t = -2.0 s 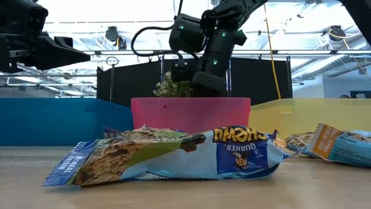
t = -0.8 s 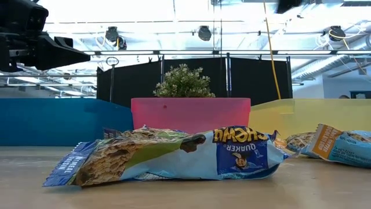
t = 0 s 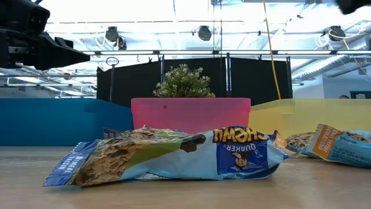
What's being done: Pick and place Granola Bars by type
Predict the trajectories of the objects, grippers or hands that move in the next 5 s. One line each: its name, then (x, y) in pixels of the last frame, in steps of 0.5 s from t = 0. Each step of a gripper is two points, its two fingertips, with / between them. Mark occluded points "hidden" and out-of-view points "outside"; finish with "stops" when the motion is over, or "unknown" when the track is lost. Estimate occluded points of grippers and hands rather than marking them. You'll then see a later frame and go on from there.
granola bar with orange ends: (332, 145) (332, 145) (332, 145) (332, 145) (332, 145) (332, 145) (332, 145) (332, 145) (332, 145) (327, 137) (330, 143)
robot's right gripper: outside outside outside outside (194, 39)/(195, 41) (200, 121)/(201, 121) (206, 124)/(206, 123) (229, 64)/(229, 69) (347, 68)/(335, 76) outside/(364, 148) outside

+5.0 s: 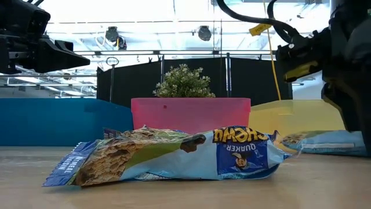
granola bar with orange ends: (330, 143) (314, 122) (246, 31) (192, 74) hidden hidden hidden hidden hidden hidden hidden
yellow plastic bin: (315, 123) (312, 114) (315, 123) stops
robot's left gripper: (90, 61)/(88, 61) (89, 61)/(88, 61) (90, 61)/(88, 61) (90, 61)/(89, 61) (90, 61)/(89, 61) (90, 61)/(89, 61) (89, 62)/(88, 62) (91, 52)/(90, 52) (92, 52)/(91, 51) (156, 40)/(156, 39) (208, 74)/(205, 72)
robot's right gripper: outside (351, 126)/(349, 128) (255, 38)/(255, 42) (197, 78)/(197, 79) (202, 129)/(203, 129) (205, 76)/(207, 81) (249, 7)/(249, 8) (270, 24)/(270, 24) (283, 30)/(283, 30) (284, 24)/(284, 24) (285, 25)/(285, 25)

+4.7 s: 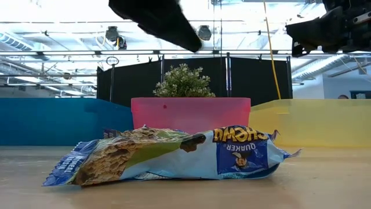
granola bar with blue ends: hidden hidden hidden hidden (234, 112) (279, 20) (287, 69) (293, 79) (300, 89) hidden hidden
robot's left gripper: (195, 42)/(194, 40) (191, 103)/(184, 108) (188, 123)/(182, 129) (180, 144)/(173, 150) (194, 129)/(192, 130) (266, 12)/(268, 10) (270, 75)/(271, 75) (280, 91)/(281, 92) (284, 95)/(285, 96) (282, 93)/(286, 95) outside
robot's right gripper: (284, 25)/(284, 25) (285, 24)/(285, 24) (285, 23)/(285, 23) (285, 24)/(285, 24) (285, 24)/(285, 24) (285, 11)/(285, 11) (282, 5)/(282, 5) (281, 8)/(281, 8) stops

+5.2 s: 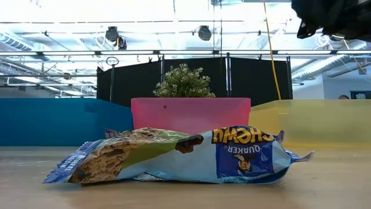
granola bar with blue ends: (176, 157) (176, 157) (176, 157) (176, 157) (179, 156) (187, 154) (145, 174) (232, 2) hidden hidden hidden
robot's left gripper: outside (84, 9)/(84, 8) (78, 26)/(77, 26) (81, 29)/(79, 27) (81, 34)/(79, 33) (80, 35)/(80, 35) (81, 37)/(78, 34) (80, 39)/(78, 37) stops
robot's right gripper: (289, 1)/(289, 1) (287, 19)/(287, 19) (269, 9)/(269, 9) outside (228, 17)/(203, 48) (242, 146)/(217, 140) (256, 183)/(232, 169) (215, 11)/(207, 20) outside (293, 96)/(292, 95) (304, 114)/(303, 114)

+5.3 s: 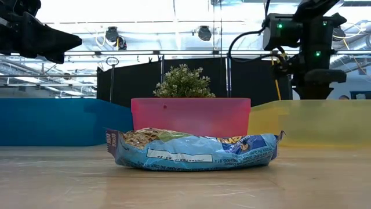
granola bar with purple ends: (194, 150) (194, 150) (194, 150) (194, 150) (194, 150) (214, 106) (247, 44) (272, 86) hidden hidden hidden
robot's left gripper: (81, 39)/(78, 38) (81, 38)/(79, 36) (81, 38)/(79, 37) (80, 39)/(78, 37) (80, 42)/(78, 40) (80, 42)/(78, 40) (80, 42)/(78, 40) (80, 41)/(78, 39) (80, 40)/(78, 39) (81, 37)/(79, 36) (86, 41)/(86, 41)
robot's right gripper: (306, 116)/(305, 116) (312, 108)/(309, 107) (270, 46)/(267, 50) (236, 36)/(213, 65) (238, 173)/(211, 155) (259, 149)/(244, 144) (254, 32)/(252, 32) (288, 90)/(287, 90) (299, 127)/(298, 126) (297, 110)/(291, 110) (277, 27)/(275, 31)

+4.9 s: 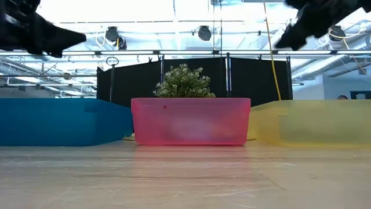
robot's left gripper: (84, 35)/(83, 34) (93, 37)/(93, 37) (80, 14)/(80, 13) (80, 27)/(80, 27) (71, 12)/(71, 12) (79, 21)/(79, 21) (84, 43)/(84, 43) (82, 45)/(82, 45) stops
robot's right gripper: (277, 44)/(273, 49) (287, 12)/(287, 12) (292, 27)/(292, 27) (291, 34)/(291, 34) (297, 41)/(297, 41) (297, 35)/(297, 35) (298, 44)/(298, 44) (295, 45)/(295, 45) stops

